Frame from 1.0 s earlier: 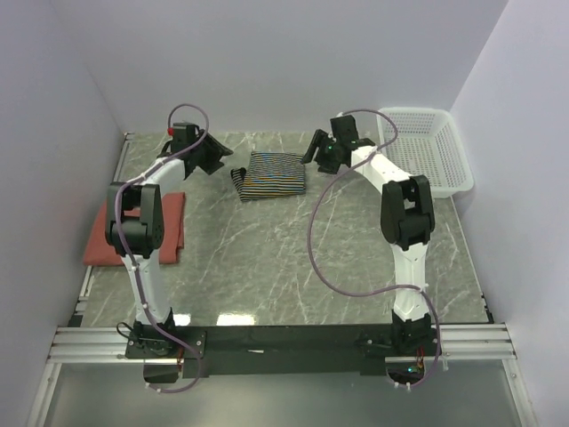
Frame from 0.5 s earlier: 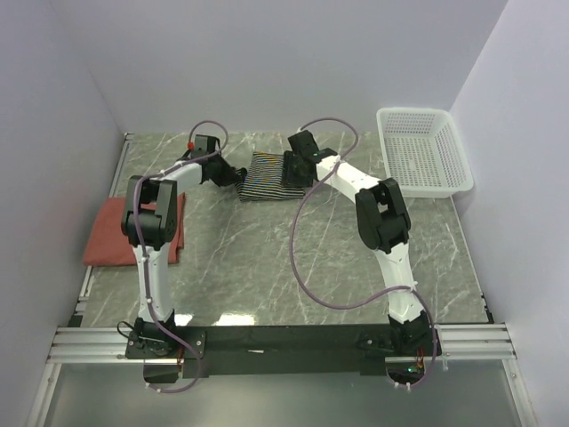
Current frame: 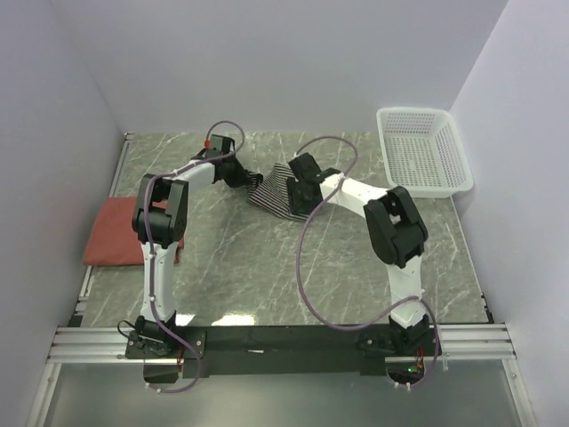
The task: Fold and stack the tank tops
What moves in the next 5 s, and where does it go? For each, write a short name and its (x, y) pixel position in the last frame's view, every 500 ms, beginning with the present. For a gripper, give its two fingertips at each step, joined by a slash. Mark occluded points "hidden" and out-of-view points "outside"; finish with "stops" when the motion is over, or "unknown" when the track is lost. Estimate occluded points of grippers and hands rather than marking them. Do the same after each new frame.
black and white striped tank top: (284, 192) (299, 218) (300, 219) (300, 219) (300, 217) (300, 210) (298, 213) (298, 215) stops
robot's left gripper: (251, 182)/(252, 182) (263, 207)/(263, 207) (266, 207)/(266, 206) (268, 206)/(268, 205) (268, 206)/(268, 205) (270, 205)/(271, 205) (278, 207)/(281, 205) (272, 207)/(280, 202) (254, 207)/(267, 199) (259, 216)/(276, 210) (264, 219)/(278, 215)
robot's right gripper: (293, 211)/(306, 210) (305, 220)/(326, 218) (289, 191)/(305, 186) (288, 192)/(298, 189) (293, 191)/(293, 191) (293, 174)/(293, 174) (286, 182)/(286, 182) (283, 185)/(285, 185) (281, 186)/(286, 185) (286, 208)/(296, 208) (293, 231)/(302, 232)

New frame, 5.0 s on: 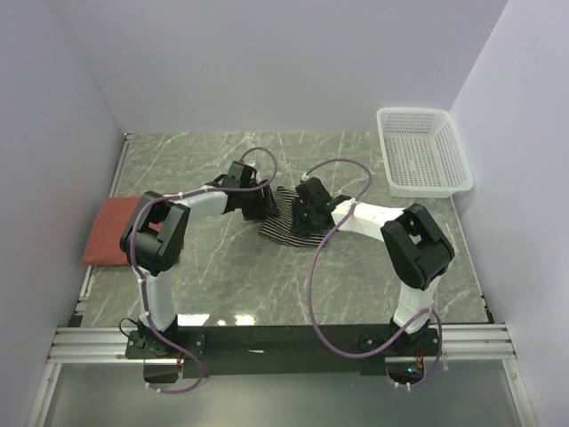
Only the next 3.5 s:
black and white striped tank top: (296, 218) (296, 218) (263, 219) (201, 217) (166, 216) (155, 218) (150, 220) (149, 220)
robot's left gripper: (265, 219)/(279, 215) (280, 221)/(280, 221) (251, 223)/(251, 223) (177, 208)/(177, 208) (141, 211)/(141, 211) (134, 221)/(134, 221) (111, 211)/(135, 191) (239, 215)/(269, 212)
robot's right gripper: (292, 231)/(302, 232) (289, 230)/(299, 231) (290, 214)/(307, 215) (292, 225)/(309, 226) (289, 223)/(305, 224) (287, 225)/(303, 227) (291, 226)/(309, 228) (314, 208)/(339, 213)

